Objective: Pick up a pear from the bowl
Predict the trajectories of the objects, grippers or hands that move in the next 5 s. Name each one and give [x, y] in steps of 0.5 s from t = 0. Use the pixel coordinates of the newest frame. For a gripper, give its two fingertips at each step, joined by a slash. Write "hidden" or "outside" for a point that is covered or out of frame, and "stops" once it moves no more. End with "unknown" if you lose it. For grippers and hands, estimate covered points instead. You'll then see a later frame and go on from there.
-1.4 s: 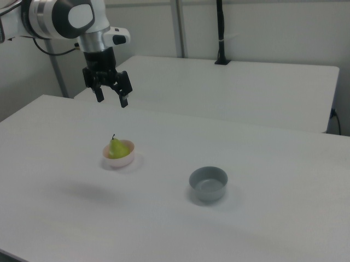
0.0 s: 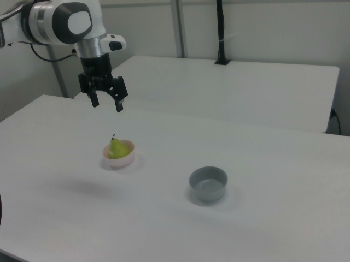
green pear: [118, 150] [118, 150] [118, 150] [118, 150] [118, 150] [118, 150] [118, 150] [117, 147] [121, 142] [132, 138] [144, 134]
gripper: [120, 111]/[98, 106] [115, 122]/[94, 118] [122, 135]/[103, 132] [124, 144]/[105, 142] [126, 150]/[108, 148] [126, 151]/[110, 149] [126, 151]/[111, 150] [125, 151]/[110, 150] [122, 137]/[107, 135] [123, 126]/[107, 125] [153, 134]/[137, 132]

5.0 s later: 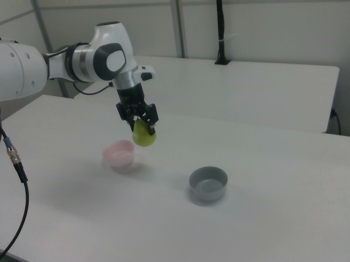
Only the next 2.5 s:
green pear: [143, 134] [149, 142] [155, 150] [157, 154] [159, 159] [159, 159]
gripper: [152, 134]/[136, 131] [159, 145]/[143, 142] [164, 152]/[149, 149] [167, 159]/[151, 156] [169, 154]/[150, 150] [157, 129]/[138, 126]

